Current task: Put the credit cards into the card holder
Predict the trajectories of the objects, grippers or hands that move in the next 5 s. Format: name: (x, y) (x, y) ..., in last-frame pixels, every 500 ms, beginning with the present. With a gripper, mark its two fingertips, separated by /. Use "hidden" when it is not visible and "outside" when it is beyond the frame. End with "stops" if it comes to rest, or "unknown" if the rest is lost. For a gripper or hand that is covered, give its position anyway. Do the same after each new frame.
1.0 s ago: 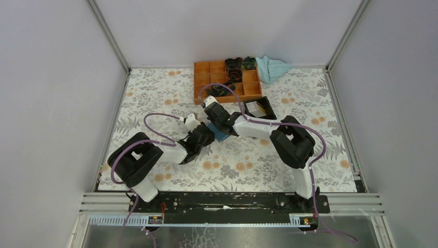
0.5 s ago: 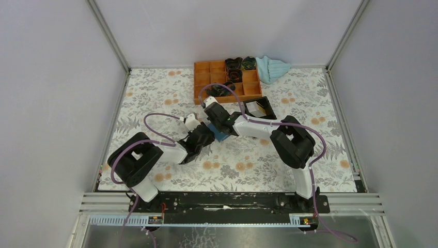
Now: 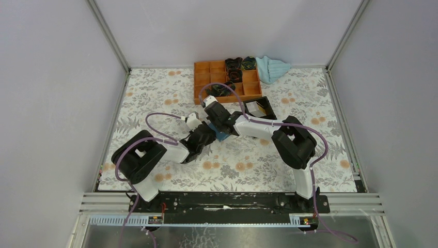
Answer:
robot's right gripper: (221, 123)/(221, 123) (221, 124)/(221, 124) (220, 125)/(220, 125) (220, 126)/(220, 126) (219, 126)/(219, 126) (217, 126)/(217, 126) (216, 126)/(217, 126) (213, 128)/(216, 127) (212, 127)/(216, 126) (214, 117)/(217, 115) (231, 113)/(231, 113)

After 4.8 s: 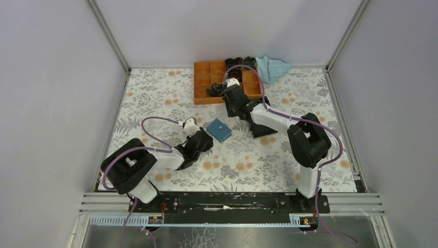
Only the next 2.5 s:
robot's left gripper: (208, 138)/(211, 137) (211, 137)/(214, 136) (209, 136)/(212, 135) (203, 137)/(208, 135) (190, 127)/(204, 122) (181, 120)/(200, 117)
robot's right gripper: (230, 110)/(230, 110) (231, 123)/(231, 123) (231, 133)/(231, 133) (231, 138)/(231, 138) (232, 122)/(244, 118) (260, 113)/(281, 112)

